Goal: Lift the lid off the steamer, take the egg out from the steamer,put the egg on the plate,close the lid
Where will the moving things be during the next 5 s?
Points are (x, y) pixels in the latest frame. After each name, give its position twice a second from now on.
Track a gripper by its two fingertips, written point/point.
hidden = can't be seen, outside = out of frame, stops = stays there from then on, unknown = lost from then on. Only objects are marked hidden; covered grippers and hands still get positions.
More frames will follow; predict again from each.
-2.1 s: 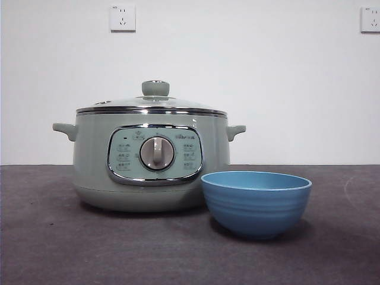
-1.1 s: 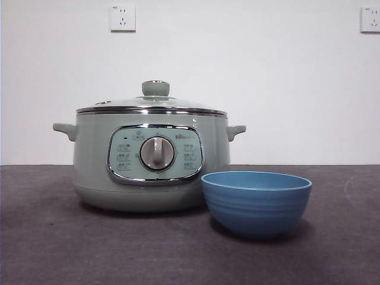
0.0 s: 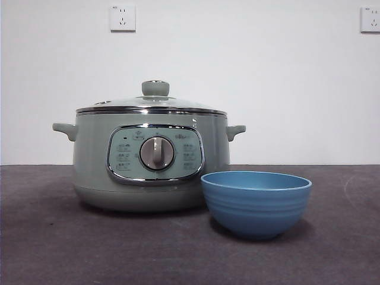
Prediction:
glass lid with gray-green knob: (152, 102) (152, 102) (152, 102) (152, 102) (152, 102) (152, 102) (152, 88) (132, 26) hidden hidden hidden
left gripper: outside outside outside (122, 36)/(159, 13) (146, 94)/(183, 88) (149, 96)/(175, 94) (151, 79)/(171, 77) outside outside outside outside
right gripper: outside outside outside outside outside outside outside outside outside (120, 82)/(169, 100) (124, 131)/(171, 137)

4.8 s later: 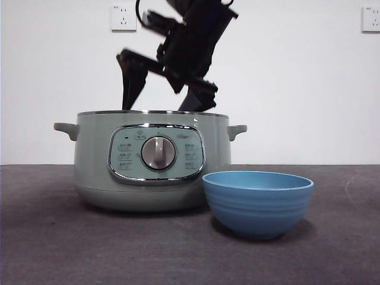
glass lid with gray-green knob: hidden hidden hidden hidden hidden hidden hidden hidden hidden (138, 48) (150, 89)
brown egg: hidden hidden hidden (216, 8) (266, 36) (262, 151) hidden (257, 201) hidden hidden hidden
left gripper: outside outside outside outside outside outside outside outside outside (135, 31)/(159, 26) (150, 75)/(172, 73)
right gripper: (123, 115)/(172, 122) (125, 157)/(170, 162) (136, 155)/(159, 160) (195, 12)/(224, 22) (242, 41)/(274, 50) (237, 173)/(269, 173) (234, 209)/(268, 211) (217, 161)/(264, 165) outside outside outside

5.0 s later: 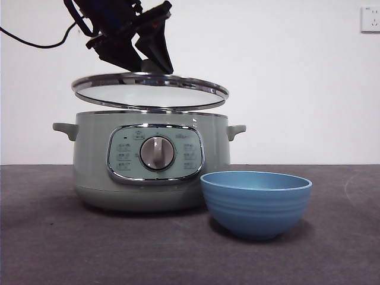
glass lid with gray-green knob: (150, 89) (154, 97) (150, 99) stops
left gripper: (150, 74)/(172, 73) (153, 84)/(174, 84) (150, 88)/(171, 88) (153, 93)/(174, 92) (152, 95)/(173, 94) (150, 95)/(171, 93) (149, 95)/(170, 93) (144, 95)/(168, 93) (128, 94)/(163, 92) (104, 43)/(145, 36) outside

